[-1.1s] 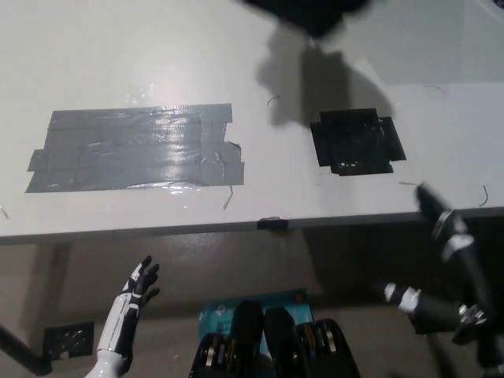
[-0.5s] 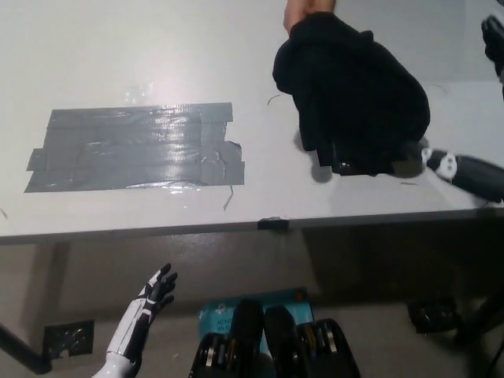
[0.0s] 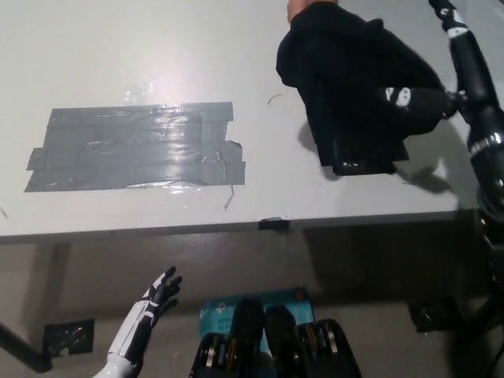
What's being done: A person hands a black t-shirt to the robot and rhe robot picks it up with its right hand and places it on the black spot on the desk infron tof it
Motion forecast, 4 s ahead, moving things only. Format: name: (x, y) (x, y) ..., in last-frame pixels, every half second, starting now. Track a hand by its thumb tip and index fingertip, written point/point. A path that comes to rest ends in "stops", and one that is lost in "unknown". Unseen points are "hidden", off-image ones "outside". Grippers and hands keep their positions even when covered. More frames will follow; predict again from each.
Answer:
black t-shirt: (357, 76) (349, 62) (375, 80) (379, 48) (366, 68) (345, 128) (328, 142) stops
left robot hand: (177, 301)/(174, 268) (180, 293)/(178, 260) (183, 291)/(181, 258) (183, 293)/(182, 259) (184, 294)/(184, 261) (186, 293)/(187, 261) (187, 293)/(189, 261) (190, 293)/(193, 261) (191, 285)/(196, 254)
right robot hand: (376, 94)/(431, 0) (343, 85)/(373, 2) (350, 97)/(392, 28) (369, 44)/(425, 4) (359, 63)/(411, 30) (334, 137)/(358, 81) (332, 147)/(343, 82) (365, 58)/(425, 0) (428, 101)/(502, 4)
human hand: (323, 8)/(295, 24) (319, 0)/(291, 14) (339, 11)/(306, 38) outside outside outside outside outside outside

